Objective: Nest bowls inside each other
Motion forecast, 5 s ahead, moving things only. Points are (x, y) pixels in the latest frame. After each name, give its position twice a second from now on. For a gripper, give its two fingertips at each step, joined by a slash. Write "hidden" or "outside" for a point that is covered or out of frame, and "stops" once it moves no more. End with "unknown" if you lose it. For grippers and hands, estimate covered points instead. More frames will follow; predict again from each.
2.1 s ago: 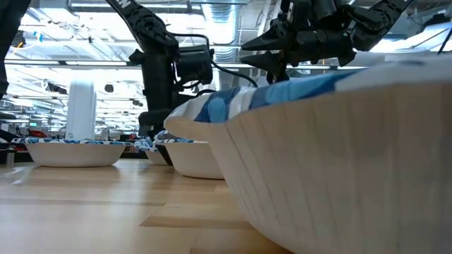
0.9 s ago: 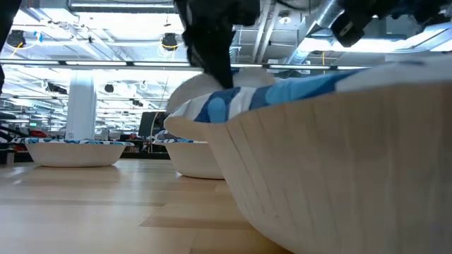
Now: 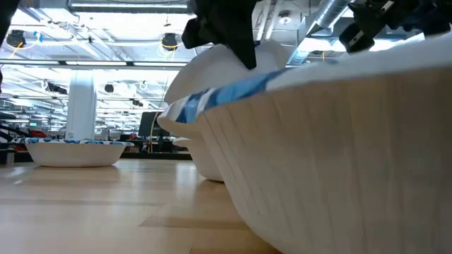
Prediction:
paper bowl with blue patterned rim: (230, 98) (214, 113) (239, 113) (248, 130) (251, 150) stops
paper bowl with blue patterned rim: (249, 159) (227, 149) (247, 159) (251, 161) stops
robot's left gripper: (254, 68)/(254, 68) (252, 94)/(252, 94) (281, 84)/(290, 77) (294, 74)/(307, 61) outside outside outside outside outside outside outside
robot's right gripper: outside/(350, 10) outside/(350, 10) outside/(351, 11) outside/(352, 15) outside outside outside (409, 11)/(393, 31) (422, 29)/(406, 48) (450, 52)/(433, 71) outside/(435, 80)

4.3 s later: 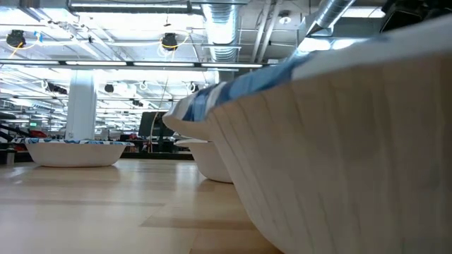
robot's right gripper: (428, 62)/(413, 77) outside/(446, 56) (447, 106)/(428, 112) (433, 142)/(415, 145) (421, 145)/(399, 149) (405, 142)/(384, 145) (407, 142)/(386, 145) (416, 144)/(391, 147) (415, 153)/(391, 153) (431, 166)/(404, 166) (425, 168)/(405, 167)

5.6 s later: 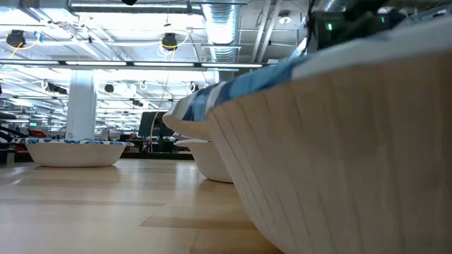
paper bowl with blue patterned rim: (251, 161) (251, 161) (251, 161) (251, 161) (261, 161) (266, 162) stops
paper bowl with blue patterned rim: hidden (340, 30) (294, 68) hidden hidden hidden hidden hidden hidden hidden hidden
robot's left gripper: outside outside outside outside outside outside (111, 43)/(114, 36) (93, 80)/(97, 73) (95, 100)/(99, 96) (92, 127)/(96, 126) (113, 132)/(117, 130)
robot's right gripper: (386, 152)/(385, 152) (333, 69)/(333, 70) (275, 91)/(275, 91) (253, 123)/(253, 124) (258, 123)/(255, 127) (249, 99)/(246, 107) outside outside outside outside outside

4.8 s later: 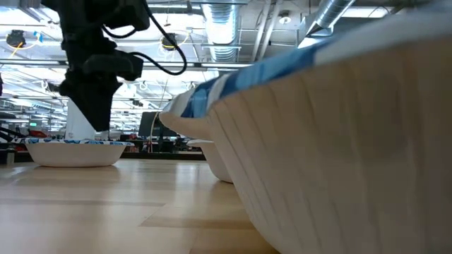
paper bowl with blue patterned rim: (75, 152) (78, 153) (81, 153) (84, 153) (95, 148) (115, 139) (128, 147) (128, 155) stops
robot's left gripper: (102, 133)/(106, 132) (113, 133)/(119, 131) (98, 151)/(104, 149) (116, 147)/(122, 143) (121, 146)/(126, 142) (128, 173)/(134, 169) (144, 153)/(149, 149) (156, 118)/(161, 112) (150, 110)/(157, 102) (150, 121)/(161, 111) (144, 137)/(155, 131)

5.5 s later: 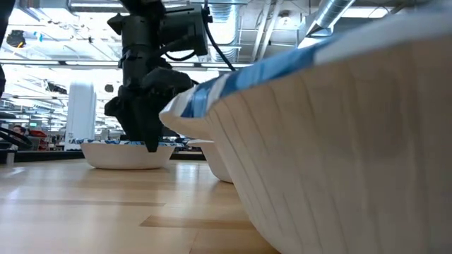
paper bowl with blue patterned rim: hidden hidden hidden hidden hidden (323, 155) (323, 155) (323, 154) (315, 153) (293, 152) (292, 152)
paper bowl with blue patterned rim: (128, 155) (133, 153) (160, 126) (193, 94) (217, 76) (240, 61) (280, 50) (313, 51) (308, 86) (286, 101) (289, 114)
paper bowl with blue patterned rim: (266, 162) (266, 162) (266, 162) (266, 162) (292, 163) (326, 164) (326, 164) (325, 164) (317, 163) (293, 161) (292, 161)
paper bowl with blue patterned rim: (356, 139) (356, 139) (356, 139) (356, 139) (381, 146) (413, 155) stops
robot's left gripper: (142, 155)/(152, 153) (144, 158)/(146, 157) (199, 91)/(199, 91) (224, 52)/(224, 52) (260, 80)/(260, 80) (265, 37)/(265, 37) (299, 16)/(299, 16) outside (313, 66)/(313, 66) (298, 75)/(304, 68) (323, 69)/(337, 53)

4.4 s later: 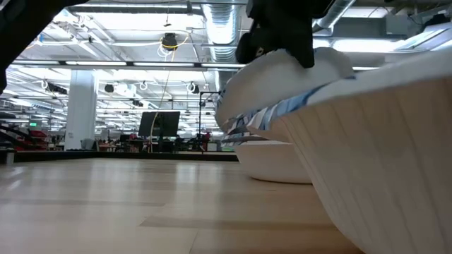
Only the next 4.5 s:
paper bowl with blue patterned rim: (285, 99) (288, 111) (291, 123) stops
paper bowl with blue patterned rim: (413, 155) (413, 155) (413, 155) (413, 155) (413, 155) (413, 155) (413, 155) (413, 147) (410, 138) (407, 145)
robot's left gripper: (305, 70)/(309, 65) (305, 78)/(318, 64) (316, 18)/(327, 2) outside outside outside outside outside outside outside
robot's right gripper: outside outside outside outside/(424, 17) outside outside/(447, 14) outside/(447, 60) outside/(450, 138) outside outside/(442, 150)

